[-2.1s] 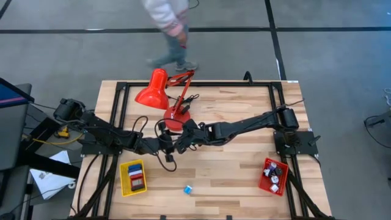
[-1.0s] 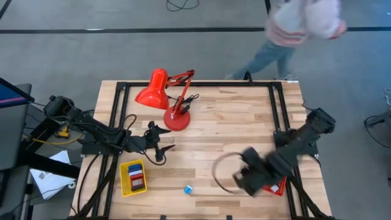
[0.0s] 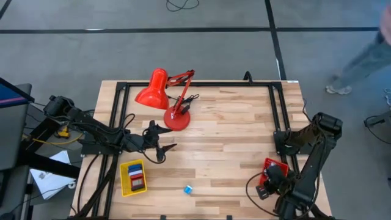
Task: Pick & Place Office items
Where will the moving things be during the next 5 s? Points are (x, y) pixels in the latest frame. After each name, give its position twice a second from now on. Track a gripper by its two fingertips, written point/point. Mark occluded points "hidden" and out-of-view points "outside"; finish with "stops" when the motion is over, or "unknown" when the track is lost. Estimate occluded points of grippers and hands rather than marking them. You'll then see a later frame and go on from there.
robot's left gripper: (173, 130)/(177, 143) (173, 130)/(177, 143) (173, 130)/(177, 143) (174, 132)/(177, 145) (177, 151)/(175, 164) (179, 160)/(176, 174) (178, 162)/(175, 175) (179, 158)/(177, 171) (181, 152)/(180, 165) stops
robot's right gripper: (265, 182)/(270, 180) (263, 180)/(268, 178) (260, 180)/(266, 177) (264, 179)/(272, 175) (237, 172)/(242, 164) (209, 168)/(214, 150) (197, 183)/(194, 168) (198, 181)/(192, 168) (196, 187)/(188, 177) (193, 190)/(185, 180) (191, 190)/(184, 182)

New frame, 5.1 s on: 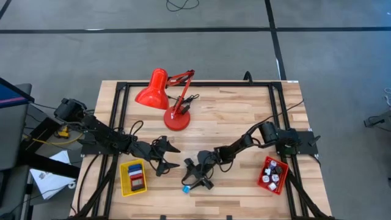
robot's right gripper: (191, 190)/(185, 182) (191, 190)/(185, 183) (192, 192)/(185, 184) (192, 194)/(185, 186) (192, 194)/(184, 186) (191, 193)/(186, 187) (191, 193)/(187, 189) (192, 194)/(186, 188) (191, 192)/(188, 188) (215, 187)/(215, 183) (271, 185)/(275, 183)

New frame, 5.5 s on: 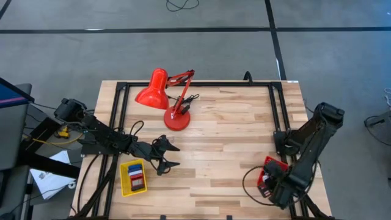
robot's left gripper: (180, 151)/(180, 164) (180, 151)/(180, 164) (180, 151)/(180, 164) (180, 151)/(180, 164) (180, 151)/(180, 164) (180, 150)/(179, 164) (167, 135)/(167, 149) (156, 123)/(157, 137) (147, 111)/(150, 124) (150, 117)/(152, 131) (154, 119)/(155, 132)
robot's right gripper: (270, 184)/(275, 181) (268, 187)/(273, 184) (268, 189)/(272, 186) (266, 188)/(270, 185) (264, 188)/(268, 184) (267, 184)/(273, 177) (234, 167)/(237, 158) (231, 138)/(232, 130) (238, 129)/(239, 120) (243, 127)/(243, 119) (244, 122)/(246, 114)

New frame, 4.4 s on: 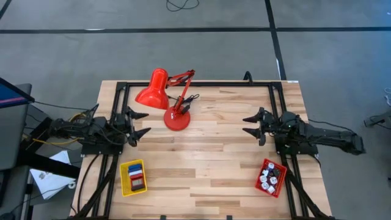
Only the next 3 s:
robot's left gripper: (149, 114)/(151, 127) (153, 119)/(155, 132) stops

